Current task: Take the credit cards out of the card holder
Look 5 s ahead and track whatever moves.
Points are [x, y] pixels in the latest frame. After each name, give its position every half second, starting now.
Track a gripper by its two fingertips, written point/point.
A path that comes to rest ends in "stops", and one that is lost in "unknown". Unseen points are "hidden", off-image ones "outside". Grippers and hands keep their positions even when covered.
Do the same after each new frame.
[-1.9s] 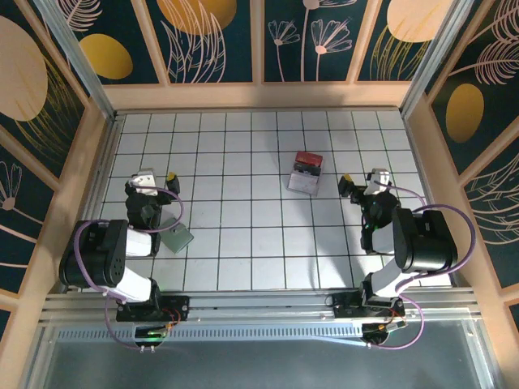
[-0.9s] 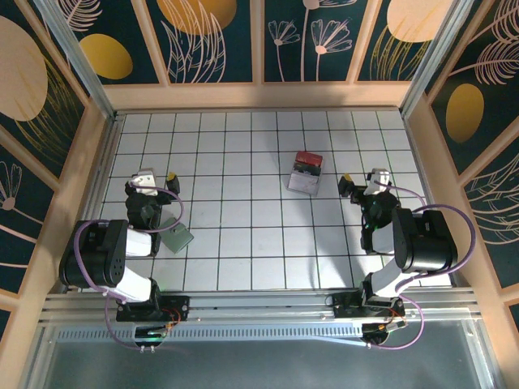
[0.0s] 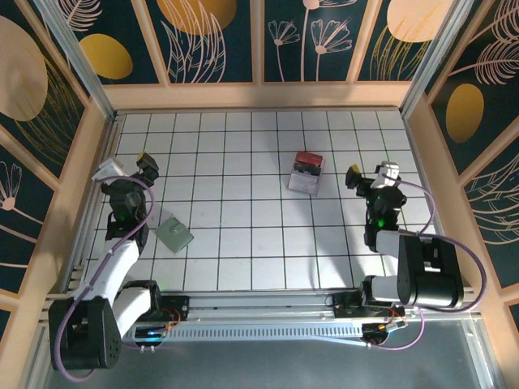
green card holder wallet: [174, 235] [174, 235] [174, 235] [175, 235] [175, 234] [177, 234] [179, 233] [183, 230] [199, 220] [213, 196] [213, 182]
robot's left gripper: [115, 170]/[138, 152] [135, 206]/[153, 184] [157, 235]/[178, 215] [162, 239]/[185, 222] [164, 236]/[186, 222] [168, 231]/[190, 218] [170, 229]/[194, 217] [172, 229]/[191, 219] [196, 213]/[212, 206] [209, 189]/[224, 191] [211, 174]/[226, 180]
robot's right gripper: [355, 165]/[385, 167] [357, 160]/[385, 167] [350, 162]/[377, 170] [341, 159]/[370, 165] [340, 158]/[369, 163] [335, 156]/[365, 160] [332, 156]/[363, 159] [332, 155]/[363, 158] [326, 147]/[356, 151] [269, 153]/[288, 153] [227, 172]/[243, 168]

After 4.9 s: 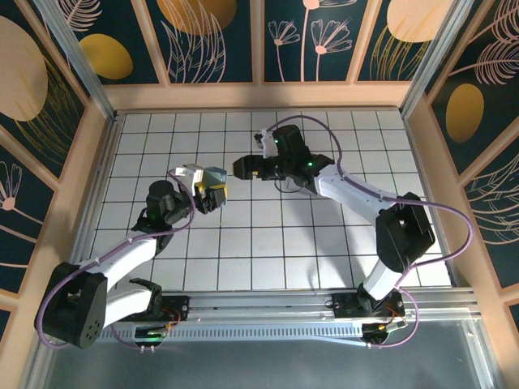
green card holder wallet: [213, 182] [214, 179] [215, 176] [229, 172] [246, 168] [263, 163] stops
robot's left gripper: [210, 175]/[225, 182] [212, 170]/[227, 177] [214, 168]/[229, 176] [210, 165]/[231, 176] [216, 149]/[234, 152] [239, 161]/[248, 167] [251, 168]/[256, 176] [253, 170]/[255, 173] [254, 169]/[255, 170] [252, 167]/[256, 170] [248, 167]/[256, 176]
robot's right gripper: [232, 169]/[248, 166] [217, 170]/[232, 165] [212, 173]/[223, 169] [224, 168]/[227, 168] [264, 149]/[266, 149] [273, 152]/[274, 151] [270, 155]/[270, 155] [264, 157]/[265, 157] [263, 153]/[265, 151] [262, 150]/[263, 149] [269, 152]/[270, 151]

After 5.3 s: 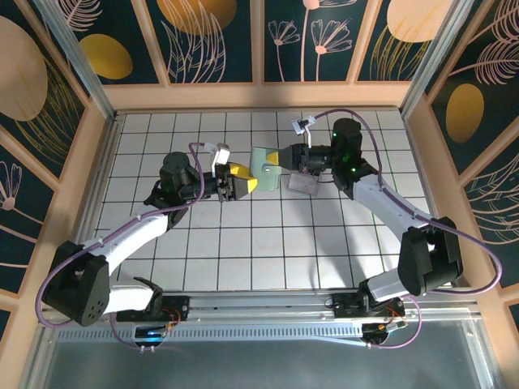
green card holder wallet: [266, 169] [263, 167] [256, 162] [254, 164] [253, 162] [252, 162] [251, 161] [251, 161] [252, 162] [252, 161] [251, 158]
robot's left gripper: [252, 170]/[257, 178] [256, 175]/[256, 176] [250, 169]/[250, 170] [248, 172]/[249, 172] [248, 170]/[249, 170] [247, 169]/[248, 169] [247, 168]/[247, 169] [247, 168]/[248, 168] [248, 169]/[248, 169] [247, 167]/[247, 167] [247, 165]/[247, 165]
robot's right gripper: [269, 158]/[269, 157] [266, 158]/[266, 157] [267, 145]/[276, 143] [257, 155]/[268, 154] [249, 156]/[259, 155] [248, 157]/[259, 155] [249, 155]/[256, 155] [246, 156]/[260, 155] [251, 157]/[256, 157] [258, 158]/[260, 158] [262, 158]/[281, 156]

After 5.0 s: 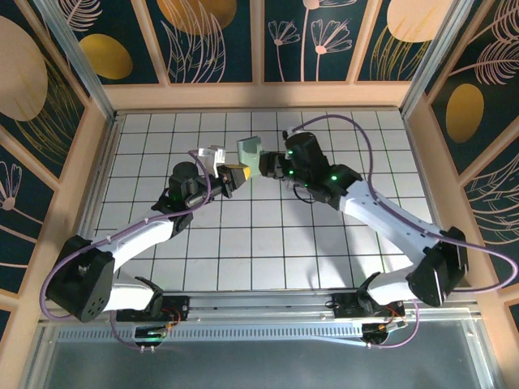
green card holder wallet: [251, 158] [255, 160] [258, 162] [265, 171] [269, 174] [269, 177] [270, 176] [270, 176] [269, 173] [268, 169] [267, 165]
robot's left gripper: [247, 165]/[247, 165] [250, 168]/[251, 168] [252, 169]/[252, 169] [258, 178]/[259, 178] [262, 181]/[262, 182] [261, 183]/[261, 184] [261, 182]/[261, 183] [261, 182]/[261, 183] [261, 183]/[261, 184] [259, 168]/[263, 181] [262, 164]/[269, 178]
robot's right gripper: [261, 159]/[281, 157] [260, 153]/[281, 149] [275, 160]/[286, 159] [284, 165]/[289, 163] [283, 183]/[290, 171] [287, 180]/[289, 174] [286, 184]/[288, 176] [284, 182]/[285, 175] [279, 182]/[279, 178] [278, 178]/[278, 177] [275, 171]/[276, 170]

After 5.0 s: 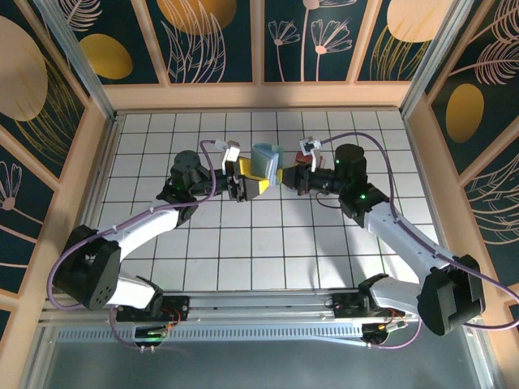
robot's left gripper: [262, 165]/[269, 178] [257, 158]/[269, 170] [255, 157]/[267, 166] [253, 155]/[265, 162] [255, 154]/[256, 154] [255, 150]/[257, 151] [259, 153]/[260, 153] stops
robot's right gripper: [275, 171]/[276, 170] [271, 171]/[272, 171] [271, 171]/[272, 171] [269, 175]/[272, 172] [268, 173]/[269, 172] [260, 178]/[274, 165] [255, 180]/[273, 163] [254, 180]/[267, 167] [257, 177]/[265, 170] [261, 177]/[267, 173] [269, 172]/[273, 170]

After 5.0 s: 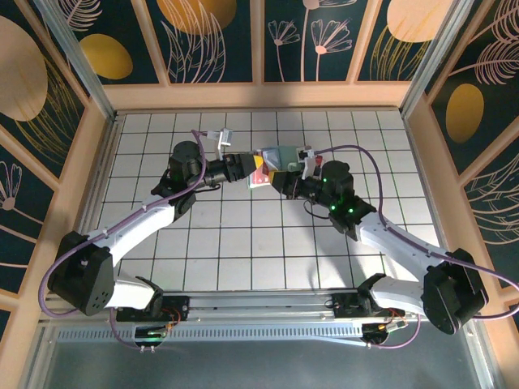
green card holder wallet: [272, 167] [272, 168] [271, 168] [270, 166] [270, 169] [269, 176] [266, 194] [262, 214] [261, 218] [261, 221] [259, 222]
robot's left gripper: [259, 157]/[262, 157] [260, 160]/[260, 160] [257, 160]/[257, 160] [257, 158]/[257, 158] [258, 159]/[258, 159] [255, 165]/[255, 165] [252, 182]/[253, 182] [254, 205]/[254, 205] [255, 211]/[255, 211] [249, 211]/[255, 210] [232, 205]/[246, 204]
robot's right gripper: [269, 172]/[273, 170] [269, 170]/[277, 166] [276, 161]/[292, 155] [281, 161]/[288, 160] [289, 161]/[293, 161] [304, 167]/[312, 168] [316, 176]/[325, 178] [301, 177]/[310, 178] [280, 187]/[287, 188] [275, 198]/[280, 200] [272, 202]/[276, 203]

